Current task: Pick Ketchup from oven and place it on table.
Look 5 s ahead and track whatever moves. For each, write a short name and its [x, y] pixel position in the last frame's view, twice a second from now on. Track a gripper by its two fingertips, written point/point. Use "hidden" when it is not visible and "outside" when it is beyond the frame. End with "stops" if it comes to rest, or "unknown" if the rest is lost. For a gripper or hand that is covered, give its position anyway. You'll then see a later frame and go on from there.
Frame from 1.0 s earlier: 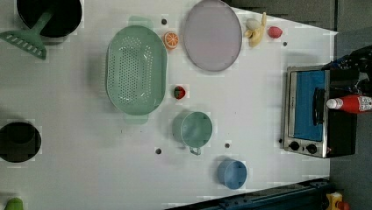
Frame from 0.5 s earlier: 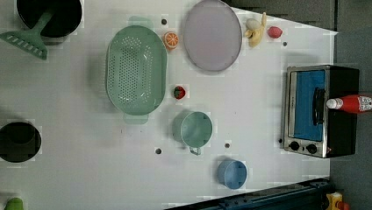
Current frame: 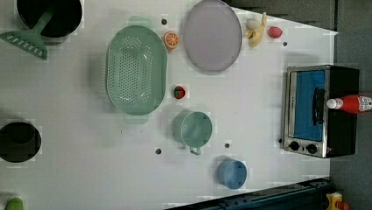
red ketchup bottle: [355, 104] [355, 104] [355, 104] [355, 104] [352, 106] [354, 104] [358, 105] [368, 99] [361, 84] [318, 94] [275, 105]
black robot gripper: outside [356, 109]/[358, 135] outside [356, 95]/[357, 120] [352, 92]/[352, 120] [356, 91]/[357, 116] [358, 93]/[360, 115] [366, 86]/[370, 105] [357, 67]/[365, 84] [310, 84]/[322, 101] [263, 101]/[279, 117]

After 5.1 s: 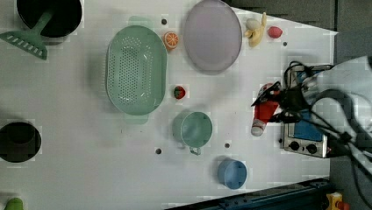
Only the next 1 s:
red ketchup bottle: [265, 108] [250, 106] [244, 108]
black robot gripper: [252, 106]/[269, 121] [243, 101]/[255, 118] [244, 95]/[256, 115]

